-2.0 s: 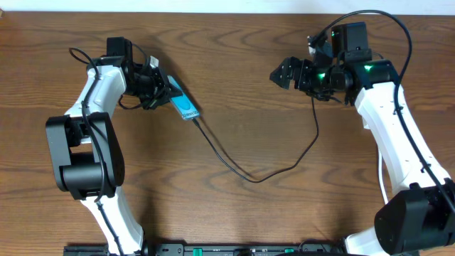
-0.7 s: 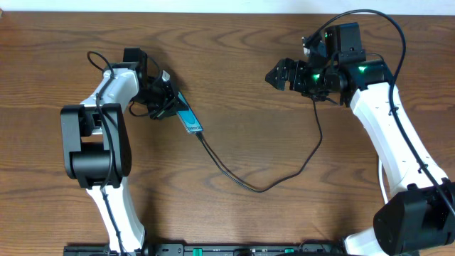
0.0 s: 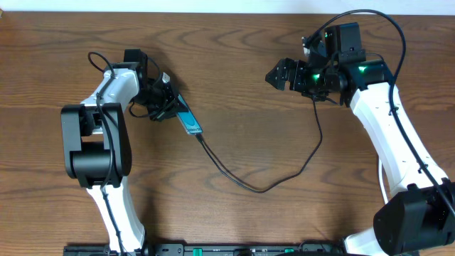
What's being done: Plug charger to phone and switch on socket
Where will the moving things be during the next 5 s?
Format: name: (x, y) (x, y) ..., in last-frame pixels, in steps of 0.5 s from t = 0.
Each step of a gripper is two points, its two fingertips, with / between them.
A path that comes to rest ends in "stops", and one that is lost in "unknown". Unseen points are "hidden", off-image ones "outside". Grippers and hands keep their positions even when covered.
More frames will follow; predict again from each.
blue-screen Galaxy phone: (187, 112) (187, 114) (187, 116) (187, 117) (187, 120) (188, 122) stops
robot's left gripper: (186, 112)/(186, 111) (187, 115)/(187, 114) (187, 115)/(187, 115) (185, 119)/(188, 116) (183, 122)/(190, 116) (183, 127)/(193, 117) (181, 131)/(192, 122) (180, 134)/(191, 124) (173, 128)/(185, 119) (140, 99)/(163, 85) (126, 105)/(156, 91)
robot's right gripper: (267, 78)/(295, 87) (267, 78)/(295, 87) (267, 78)/(295, 87) (267, 78)/(295, 87) (267, 78)/(295, 87) (267, 78)/(295, 87) (267, 78)/(295, 87) (267, 78)/(295, 87) (267, 78)/(295, 87) (274, 88)/(304, 97) (346, 78)/(378, 97)

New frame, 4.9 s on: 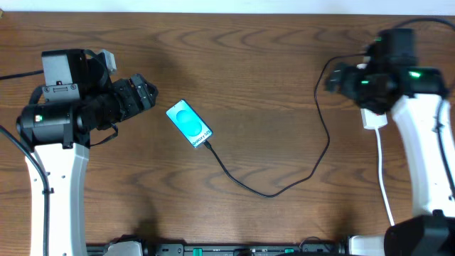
robot's left gripper: (127, 104)/(156, 90) (126, 105)/(155, 91) (124, 107)/(154, 93) (124, 108)/(154, 93) (122, 110)/(153, 95) (122, 110)/(153, 96) (122, 111)/(153, 96) (122, 111)/(153, 96) (119, 114)/(151, 99) stops
robot's right gripper: (328, 82)/(361, 98) (403, 63)/(424, 86) (391, 65)/(409, 82) (380, 76)/(399, 90) (363, 77)/(386, 87) (359, 83)/(381, 94) (360, 81)/(382, 93) stops

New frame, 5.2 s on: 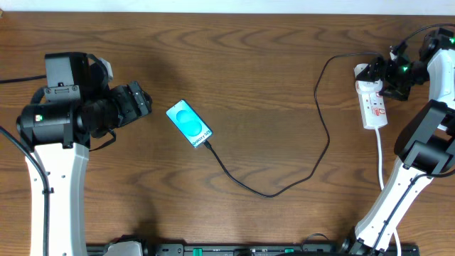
robot's left gripper: (119, 114)/(150, 99) (118, 114)/(150, 99) (118, 114)/(150, 99) (118, 114)/(150, 99) (118, 114)/(150, 99) (118, 114)/(150, 99) (118, 114)/(150, 99) (113, 123)/(146, 109) (106, 162)/(141, 150) (107, 143)/(137, 134) (107, 152)/(137, 141)
robot's right gripper: (357, 79)/(379, 93) (354, 79)/(374, 95) (348, 80)/(368, 97) (374, 63)/(404, 78) (398, 56)/(442, 66) stops

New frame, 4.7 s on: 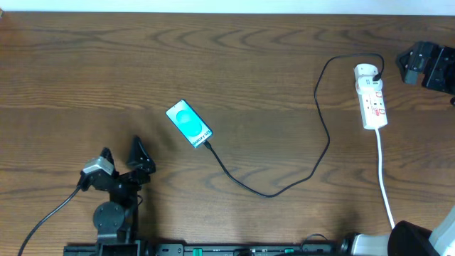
robot's right gripper: (398, 59)/(443, 69) (398, 59)/(443, 69) (398, 59)/(443, 69) (398, 59)/(443, 70) (401, 54)/(447, 64) (380, 45)/(437, 36) (350, 123)/(402, 117) (326, 147)/(364, 144) stops

